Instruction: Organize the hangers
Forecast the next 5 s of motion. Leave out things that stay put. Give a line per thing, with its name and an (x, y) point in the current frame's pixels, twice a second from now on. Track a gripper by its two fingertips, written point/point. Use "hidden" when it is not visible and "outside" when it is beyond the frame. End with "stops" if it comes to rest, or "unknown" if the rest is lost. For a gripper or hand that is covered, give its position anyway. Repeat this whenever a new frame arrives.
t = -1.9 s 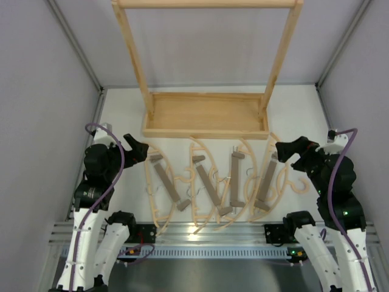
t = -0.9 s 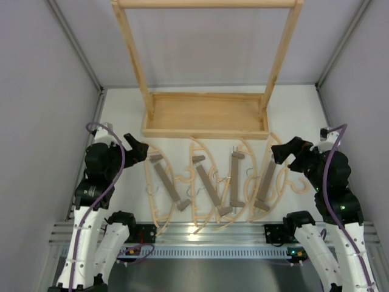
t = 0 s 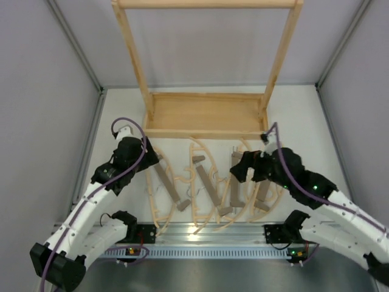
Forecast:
brown clip hanger: (168, 182) (168, 182) (168, 182) (167, 181) (166, 182) (164, 178) (178, 154) (220, 93) (233, 52) (246, 38) (263, 31)
robot's left gripper: (138, 162)/(156, 154) (119, 145)/(140, 135) (118, 125)/(139, 115) (119, 122)/(140, 112) (119, 122)/(140, 112) (119, 123)/(140, 113) (121, 119)/(141, 109) (126, 127)/(146, 119) (128, 137)/(148, 130) (129, 143)/(150, 138) (130, 146)/(151, 140)
robot's right gripper: (231, 168)/(250, 164) (179, 184)/(196, 174) (167, 188)/(175, 182) (168, 194)/(174, 189) (170, 195)/(174, 191) (167, 189)/(172, 186) (180, 167)/(185, 165) (222, 100)/(226, 102) (230, 61)/(230, 65) (245, 45)/(243, 49) (262, 36)/(259, 41)

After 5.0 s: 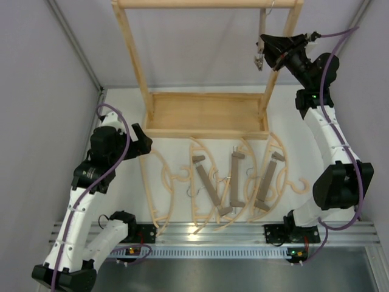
brown clip hanger: (263, 32) (275, 26) (275, 28) (276, 31) stops
robot's left gripper: (130, 145)/(151, 140) (130, 146)/(151, 141) (131, 147)/(151, 143) (131, 150)/(152, 145) (131, 153)/(152, 149) stops
robot's right gripper: (261, 37)/(258, 42) (272, 29)/(269, 34) (273, 32)/(270, 37) (272, 35)/(270, 40) (277, 33)/(273, 48) (281, 77)/(284, 89) (259, 149)/(268, 152) (216, 197)/(228, 193) (210, 197)/(222, 192) (206, 198)/(217, 193) (210, 199)/(215, 196)

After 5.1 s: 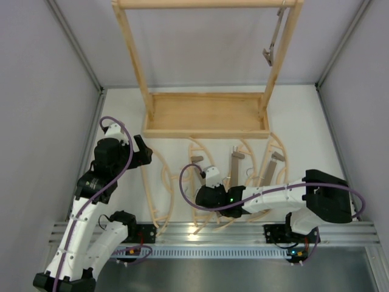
brown clip hanger: (207, 185) (206, 186) (208, 188) (212, 183) (218, 156) (216, 108) (226, 62) (240, 38) (249, 29) stops
robot's right gripper: (210, 199)/(215, 197) (210, 196)/(215, 194) (213, 197)/(218, 194) (219, 191)/(223, 190) (227, 164)/(231, 165) (219, 114)/(220, 117) (224, 71)/(223, 75) (232, 45)/(231, 50) (243, 32)/(241, 37) (244, 29)/(242, 35) (243, 28)/(242, 33)

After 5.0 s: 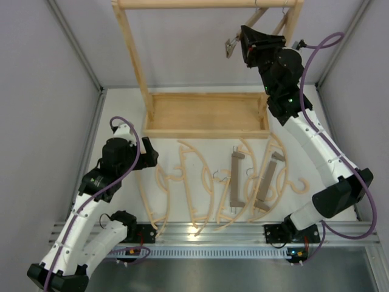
robot's right gripper: (243, 28)/(242, 33) (243, 31)/(242, 37) (240, 32)/(240, 38) (243, 31)/(242, 41) (248, 28)/(247, 41) (245, 37)/(245, 52) (248, 95)/(251, 103) (230, 178)/(238, 180) (229, 190)/(239, 190) (229, 193)/(240, 193) (229, 193)/(235, 193)

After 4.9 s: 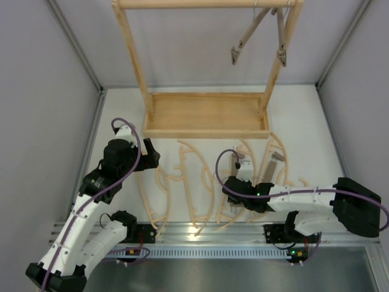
brown clip hanger: (281, 33) (282, 33) (282, 33) (283, 33) (284, 33) (288, 33) (290, 33) (289, 33) stops
brown clip hanger: (251, 32) (251, 33) (251, 33) (251, 33) (254, 33) (272, 31) (277, 32) stops
brown clip hanger: (234, 179) (231, 168) (208, 141) (173, 91) (178, 40) (193, 45) (200, 44) (202, 41) (200, 38) (203, 32) (205, 27)
robot's right gripper: (229, 193)/(237, 193) (232, 186)/(237, 186) (215, 163)/(219, 163) (160, 101)/(162, 103) (177, 50)/(178, 54) (191, 55)/(191, 59) (204, 53)/(204, 57) (201, 56)/(201, 59) (198, 52)/(198, 55) (199, 41)/(199, 44) (202, 34)/(202, 38)

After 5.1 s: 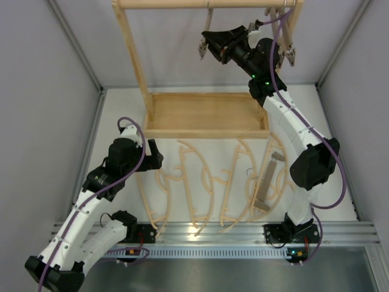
robot's right gripper: (202, 35)/(202, 39) (202, 37)/(202, 41) (202, 38)/(202, 45) (202, 47)/(204, 54) (204, 61)/(208, 68) (220, 100)/(226, 105) (250, 161)/(260, 166) (265, 181)/(276, 188) (264, 188)/(275, 194) (262, 190)/(271, 197) (261, 191)/(270, 198)

